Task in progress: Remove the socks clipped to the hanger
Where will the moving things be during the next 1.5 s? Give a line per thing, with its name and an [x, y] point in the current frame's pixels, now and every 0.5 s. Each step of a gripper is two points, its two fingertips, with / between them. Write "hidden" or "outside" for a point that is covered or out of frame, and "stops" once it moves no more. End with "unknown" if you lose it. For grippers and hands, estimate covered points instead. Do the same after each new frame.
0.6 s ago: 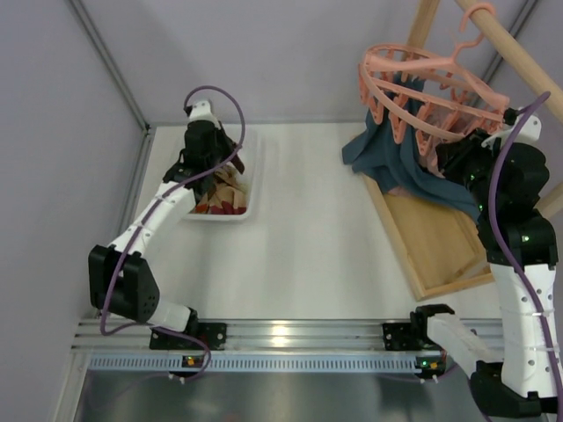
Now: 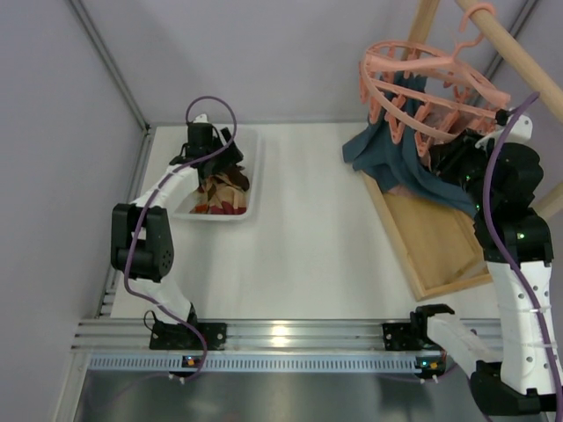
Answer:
dark brown sock: [236, 177] [236, 177] [231, 172] [224, 164]
pink round clip hanger: [432, 89] [445, 96] [457, 100] [457, 100]
pale pink cloth: [437, 143] [442, 133] [444, 126] [444, 127]
robot's left gripper: [220, 166]/[241, 156] [218, 158]/[242, 146] [260, 178]/[286, 174] [261, 220]/[284, 216]
robot's right gripper: [433, 147]/[445, 151] [420, 159]/[456, 169] [420, 197]/[456, 208] [386, 241]/[412, 251]

